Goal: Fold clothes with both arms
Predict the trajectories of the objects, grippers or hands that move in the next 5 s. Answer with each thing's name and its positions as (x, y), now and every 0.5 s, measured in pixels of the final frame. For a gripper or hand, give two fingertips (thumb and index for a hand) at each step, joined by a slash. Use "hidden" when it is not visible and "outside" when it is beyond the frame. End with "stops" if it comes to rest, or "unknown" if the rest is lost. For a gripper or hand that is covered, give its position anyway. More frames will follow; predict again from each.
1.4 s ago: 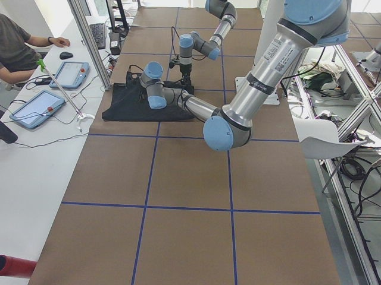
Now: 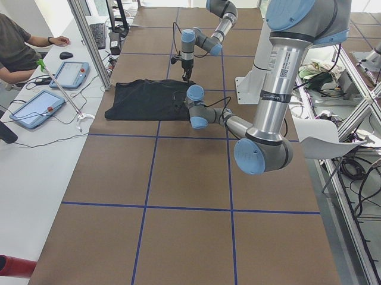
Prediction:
black T-shirt: (152, 100) (153, 99) (155, 98) (160, 96) (170, 92) (179, 88) (176, 88) (172, 88) (170, 89) stops
robot's left gripper: (190, 119)/(186, 106) (193, 117)/(191, 106) (195, 111)/(195, 111) (196, 104)/(196, 104) (207, 98)/(207, 97) (223, 87)/(223, 87) (208, 79)/(208, 79) (178, 76)/(178, 76) (160, 89)/(160, 88) (153, 95)/(153, 95) (153, 96)/(151, 89)
robot's right gripper: (187, 85)/(188, 85) (187, 85)/(187, 84) (187, 84)/(187, 84) (195, 78)/(195, 77) (212, 72)/(212, 71) (215, 67)/(216, 67) (202, 60)/(202, 60) (185, 61)/(185, 61) (172, 68)/(172, 67) (169, 70)/(169, 69) (165, 70)/(168, 68)

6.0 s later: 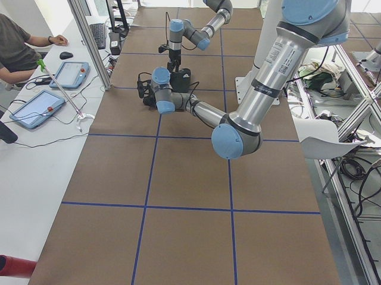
robot's left gripper: (156, 104)/(154, 90) (158, 108)/(156, 93) (159, 109)/(157, 94) (159, 109)/(157, 94) (159, 108)/(157, 93) (158, 108)/(157, 92) (155, 115)/(154, 99) (151, 127)/(152, 111) (138, 149)/(144, 134) (125, 175)/(137, 160) (127, 186)/(139, 169)
robot's right gripper: (171, 77)/(177, 72) (176, 84)/(180, 77) (174, 87)/(177, 79) (171, 82)/(171, 81) (159, 77)/(159, 77) (147, 66)/(147, 66) (150, 54)/(150, 52) (162, 37)/(162, 30) (172, 22)/(170, 16) (176, 13)/(175, 7) (184, 11)/(184, 5)

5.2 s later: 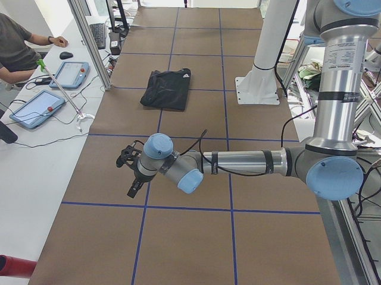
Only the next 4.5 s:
human hand: (63, 46)/(67, 45) (62, 46)/(66, 45) (62, 46)/(66, 45) (62, 46)/(66, 45) (62, 45)/(66, 45) (62, 45)/(67, 45) (54, 43)/(58, 42) (46, 40)/(50, 39) (57, 42)/(61, 41) (71, 45)/(75, 43)
robot's left gripper: (132, 193)/(144, 176) (148, 210)/(158, 192) (159, 206)/(167, 186) (166, 202)/(172, 182) stops
robot's right gripper: (186, 8)/(186, 3) (192, 5)/outside (194, 3)/outside stops

